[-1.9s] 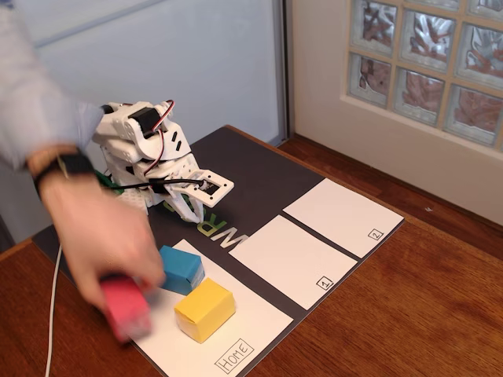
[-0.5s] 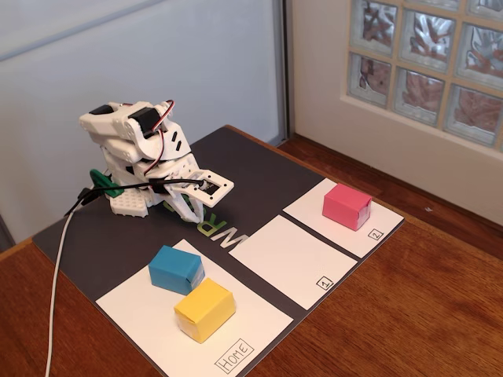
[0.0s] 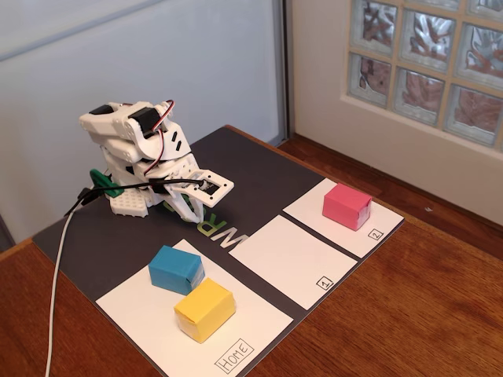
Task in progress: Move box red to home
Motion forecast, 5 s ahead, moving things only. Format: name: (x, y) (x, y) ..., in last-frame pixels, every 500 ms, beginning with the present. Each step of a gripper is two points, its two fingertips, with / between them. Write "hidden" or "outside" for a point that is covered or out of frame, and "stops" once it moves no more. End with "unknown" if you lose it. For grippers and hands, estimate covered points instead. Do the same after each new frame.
gripper: (192, 221)/(192, 221) (192, 221)/(192, 221) (191, 222)/(191, 222) (186, 223)/(186, 223) (225, 166)/(225, 166) (308, 145)/(305, 147) (350, 170)/(339, 181) (345, 169)/(327, 192) (362, 161)/(326, 200) (357, 164)/(333, 198) (353, 180)/(335, 207)

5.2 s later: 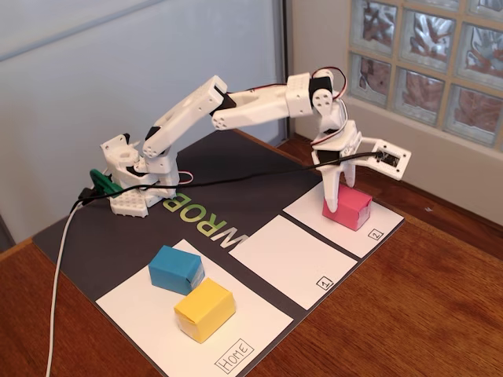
red box: (347, 207) (351, 206) (346, 202) (342, 198) (295, 204) (217, 218) (151, 241) (120, 282) (129, 291) (144, 287) (143, 300)
gripper: (351, 186)/(334, 211) (352, 193)/(340, 207) (354, 195)/(339, 208) (351, 186)/(335, 200) (313, 184)/(292, 198) (222, 205)/(196, 215) (153, 227)/(127, 238) (127, 273)/(100, 286) (148, 274)/(126, 290) (148, 275)/(126, 291) (150, 282)/(129, 298)

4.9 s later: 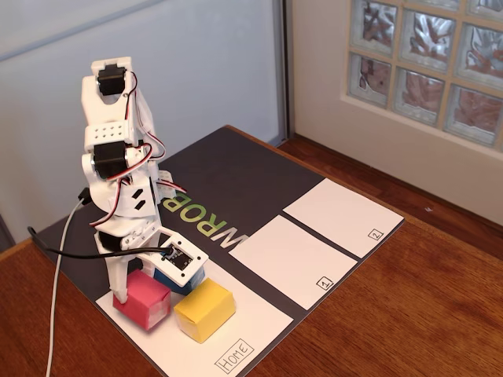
red box: (141, 299) (148, 303) (154, 306) stops
gripper: (150, 283)/(129, 299) (158, 286)/(137, 302) (163, 290)/(142, 306) (166, 289)/(134, 314) (165, 287)/(139, 305) (162, 281)/(162, 281) (187, 254)/(187, 254) (205, 189)/(205, 189) (181, 195)/(181, 195) (178, 208)/(178, 208) (184, 220)/(184, 220)

